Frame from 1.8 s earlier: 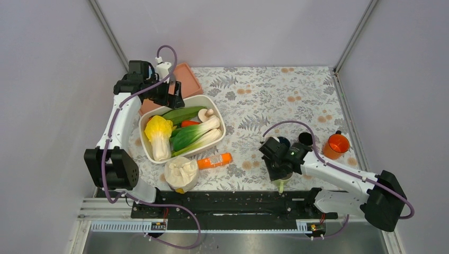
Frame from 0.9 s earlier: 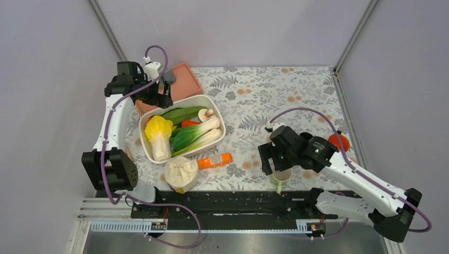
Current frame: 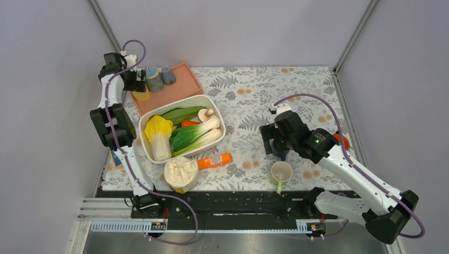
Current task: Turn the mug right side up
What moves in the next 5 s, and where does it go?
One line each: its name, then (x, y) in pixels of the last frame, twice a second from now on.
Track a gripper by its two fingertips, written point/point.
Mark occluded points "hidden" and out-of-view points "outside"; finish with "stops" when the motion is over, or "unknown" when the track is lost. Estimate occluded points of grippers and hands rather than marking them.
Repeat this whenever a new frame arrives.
yellow mug: (141, 92) (141, 92) (143, 95) (146, 101) (151, 101) (158, 98) (162, 91) (168, 88) (181, 93) (187, 99) (189, 98)
robot's left gripper: (128, 88)/(145, 90) (130, 87)/(146, 88) (132, 87)/(146, 88) (137, 95)/(150, 96) (141, 97)/(154, 97) (149, 94)/(162, 93) (152, 87)/(165, 86) (158, 85)/(170, 82) (172, 93)/(182, 90) (179, 99)/(187, 94) (184, 101)/(190, 95)
robot's right gripper: (265, 145)/(286, 138) (263, 146)/(283, 139) (262, 144)/(282, 137) (257, 138)/(277, 131) (252, 137)/(271, 130) (245, 135)/(264, 128) (241, 135)/(259, 128) (233, 132)/(250, 126) (214, 125)/(230, 121) (195, 117)/(206, 114) (186, 109)/(195, 107)

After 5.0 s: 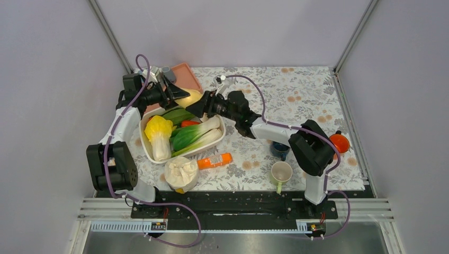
yellow mug: (189, 98) (192, 95) (230, 98) (282, 137) (310, 162) (308, 171) stops
light blue mug with yellow interior: (153, 79) (153, 79) (153, 79) (153, 79) (153, 79) (153, 79) (153, 79) (153, 79) (153, 80) (155, 83) (156, 92)
robot's left gripper: (184, 101)/(190, 94) (188, 100)/(192, 90) (173, 93)/(185, 89) (163, 97)/(179, 98) (163, 99)/(179, 101) (163, 101)/(179, 103) (148, 86)/(166, 91) (132, 62)/(150, 69) (130, 65)/(146, 70) (136, 73)/(150, 79) (146, 77)/(161, 83)
robot's right gripper: (186, 108)/(194, 106) (191, 103)/(191, 103) (227, 105)/(228, 104) (291, 139)/(293, 139) (299, 166)/(300, 167) (293, 165)/(304, 169) (292, 139)/(314, 145) (288, 143)/(309, 146) stops

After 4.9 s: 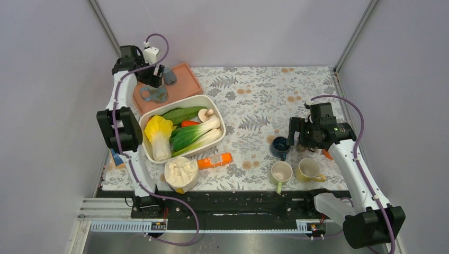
light blue mug with yellow interior: (156, 92) (156, 90) (157, 90) (158, 90) (158, 90) (159, 90) (153, 88) (153, 81) (162, 81) (173, 86) (181, 90)
robot's left gripper: (146, 77)/(161, 83) (130, 81)/(141, 91) (139, 90)/(146, 96) (144, 97)/(151, 102) (147, 92)/(151, 95) (149, 98)/(151, 99) (147, 95)/(150, 96) (149, 87)/(152, 86) (158, 83)/(159, 81) (172, 96)/(173, 94) (179, 100)/(180, 98)
robot's right gripper: (288, 142)/(308, 145) (287, 142)/(308, 145) (287, 142)/(307, 144) (287, 142)/(307, 144) (287, 142)/(307, 144) (286, 142)/(307, 144) (283, 136)/(303, 138) (255, 134)/(272, 131) (206, 122)/(220, 118) (181, 101)/(191, 105) (180, 91)/(190, 95)

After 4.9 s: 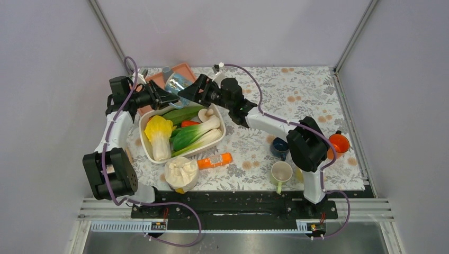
light blue mug with yellow interior: (179, 89) (191, 94) (215, 97) (291, 106) (344, 139) (348, 163) (343, 171) (343, 173) stops
robot's left gripper: (178, 99)/(179, 97) (189, 103)/(190, 101) (187, 102)/(192, 99) (174, 104)/(185, 105) (173, 109)/(185, 112) (172, 107)/(184, 111) (172, 107)/(184, 111) (173, 108)/(184, 111) (173, 108)/(184, 111) (165, 98)/(180, 103) (157, 62)/(175, 66)
robot's right gripper: (179, 93)/(190, 97) (186, 92)/(190, 93) (214, 91)/(215, 90) (277, 99)/(280, 98) (357, 133)/(359, 135) (356, 160)/(358, 163) (349, 167)/(350, 169) (348, 159)/(354, 169) (361, 138)/(371, 160) (351, 110)/(368, 128) (324, 106)/(345, 116)

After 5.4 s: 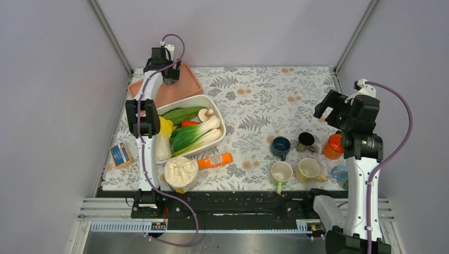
light blue mug with yellow interior: (344, 175) (344, 176) (344, 177) (344, 176) (345, 174) (352, 175) (356, 175) stops
small grey mug: (168, 75) (169, 75) (158, 89) (148, 98) (148, 98) (155, 88) (172, 83) (194, 85) (206, 88) (265, 92) (319, 109)
robot's left gripper: (159, 73)/(176, 75) (164, 70)/(173, 72) (152, 84)/(163, 85) (140, 94)/(151, 94) (140, 92)/(150, 91) (145, 85)/(154, 83) (174, 77)/(180, 74) (191, 82)/(195, 78) (199, 88)/(201, 81) (163, 75)/(176, 73) (158, 95)/(174, 96)
robot's right gripper: (317, 106)/(338, 115) (319, 105)/(340, 113) (304, 101)/(325, 106) (251, 96)/(272, 94) (230, 99)/(249, 94) (224, 98)/(243, 93) (194, 103)/(210, 95) (188, 95)/(200, 91) (193, 93)/(196, 92) (263, 84)/(266, 84) (319, 105)/(321, 105)

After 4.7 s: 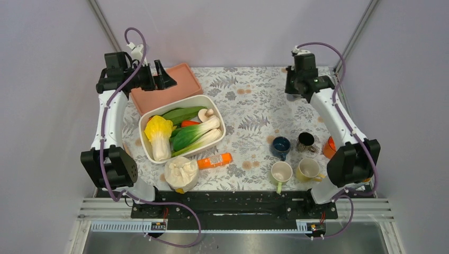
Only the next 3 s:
small grey mug: (293, 93) (330, 116) (326, 123) stops
robot's left gripper: (161, 83)/(176, 82) (157, 96)/(173, 98) (155, 100)/(172, 102) (155, 101)/(172, 104) (151, 109)/(171, 114) (147, 126)/(168, 126) (143, 126)/(164, 125)
robot's right gripper: (288, 88)/(290, 88) (324, 110)/(326, 111) (319, 119)/(323, 120) (318, 104)/(338, 111) (294, 115)/(314, 115) (292, 129)/(311, 127) (293, 128)/(312, 127)

